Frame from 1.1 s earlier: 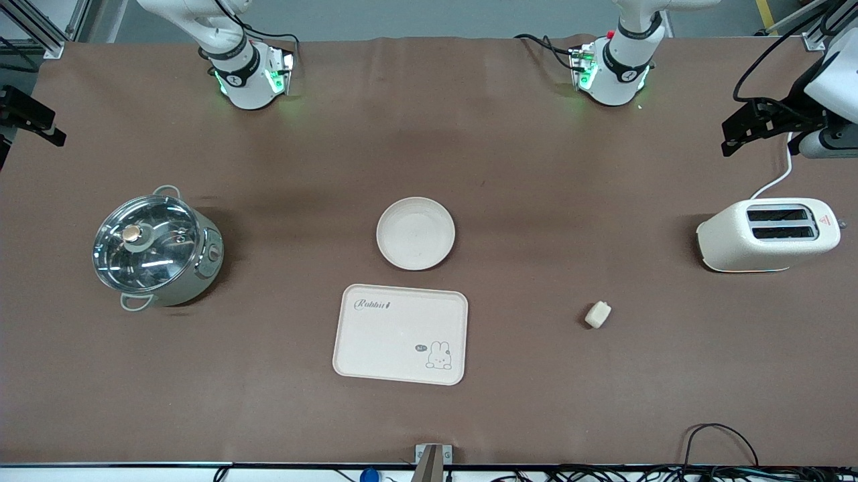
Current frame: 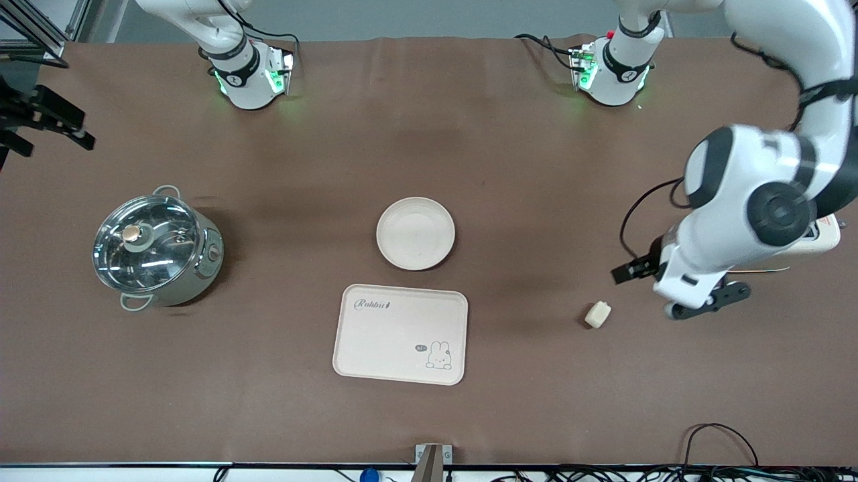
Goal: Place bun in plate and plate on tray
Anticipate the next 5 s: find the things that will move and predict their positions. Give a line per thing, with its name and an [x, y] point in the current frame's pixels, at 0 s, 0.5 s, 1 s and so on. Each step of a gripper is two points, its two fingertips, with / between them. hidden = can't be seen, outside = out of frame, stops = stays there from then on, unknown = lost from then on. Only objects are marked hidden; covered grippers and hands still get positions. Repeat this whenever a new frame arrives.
small white bun: [598, 315] [598, 315] [598, 315] [595, 314] [533, 287] [449, 252] hidden hidden hidden [402, 237] [397, 253]
round cream plate: [416, 233] [416, 233] [416, 233] [416, 233] [416, 233] [416, 233] [416, 233] [416, 233] [416, 233] [415, 237] [413, 254]
robot's left gripper: [620, 276]/[663, 262] [602, 313]/[632, 291] [588, 329]/[610, 303] [592, 324]/[602, 311] [523, 309]/[532, 298] [432, 259]/[443, 247] [410, 244]/[428, 225] [400, 254]/[424, 230] [469, 293]/[494, 264] [582, 289]/[619, 265] [696, 226]/[748, 213]
robot's right gripper: [34, 151]/[91, 146] [158, 218]/[200, 212] [275, 240]/[312, 236] [333, 248]/[362, 250] [345, 239]/[373, 237] [366, 227]/[389, 223] [371, 228]/[386, 226] [373, 230]/[386, 228] [382, 232]/[384, 231] [383, 232]/[385, 232] [384, 243]/[385, 243]

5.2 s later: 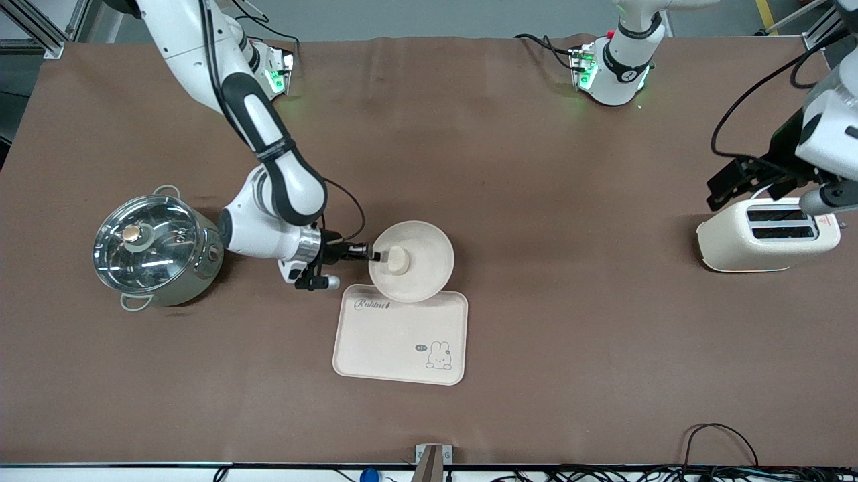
small white bun: [395, 260] [391, 285] [387, 310] [383, 335] stops
round cream plate: [412, 261] [407, 286] [403, 312] [398, 337] stops
robot's left gripper: [712, 207]/[768, 197] [744, 161]/[804, 156] [731, 162]/[791, 158] [734, 164]/[793, 159] [733, 167]/[792, 162] [733, 166]/[793, 162] [734, 166]/[793, 162] [727, 165]/[786, 162] [722, 164]/[781, 162] stops
robot's right gripper: [377, 256]/[379, 256] [371, 291]/[373, 291] [363, 318]/[364, 318] [363, 329]/[365, 329] [356, 324]/[374, 326] [338, 317]/[364, 319] [276, 308]/[315, 306] [165, 279]/[219, 278] [48, 195]/[108, 202] outside/[45, 169] [17, 154]/[72, 160]

